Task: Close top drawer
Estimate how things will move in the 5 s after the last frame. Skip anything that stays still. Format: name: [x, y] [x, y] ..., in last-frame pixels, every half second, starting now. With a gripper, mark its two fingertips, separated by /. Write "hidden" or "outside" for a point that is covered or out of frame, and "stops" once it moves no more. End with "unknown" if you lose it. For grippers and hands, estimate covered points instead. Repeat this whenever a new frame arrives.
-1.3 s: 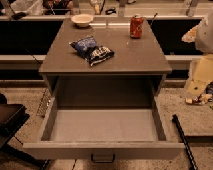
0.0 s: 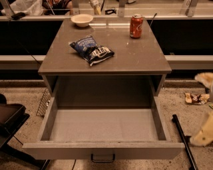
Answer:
grey top drawer with black handle: [104, 121] [104, 121] [104, 121] [104, 121] [104, 121] [104, 121] [104, 121] [104, 113] [104, 107] [104, 101] [104, 93]
white robot gripper with tan fingers: [195, 78]/[191, 141] [176, 115]/[168, 152] [159, 159]/[158, 169] outside outside outside [126, 162]/[125, 165] [121, 151]/[120, 155] [119, 145]/[118, 148] [119, 137]/[118, 140] [118, 124]/[118, 127]

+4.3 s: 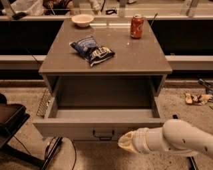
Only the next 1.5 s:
grey top drawer with black handle: [104, 104] [104, 96] [104, 88] [104, 83]
white robot gripper with tan fingers: [119, 141]/[118, 144] [119, 128]/[118, 131] [118, 115]/[118, 118] [118, 106]/[118, 109]

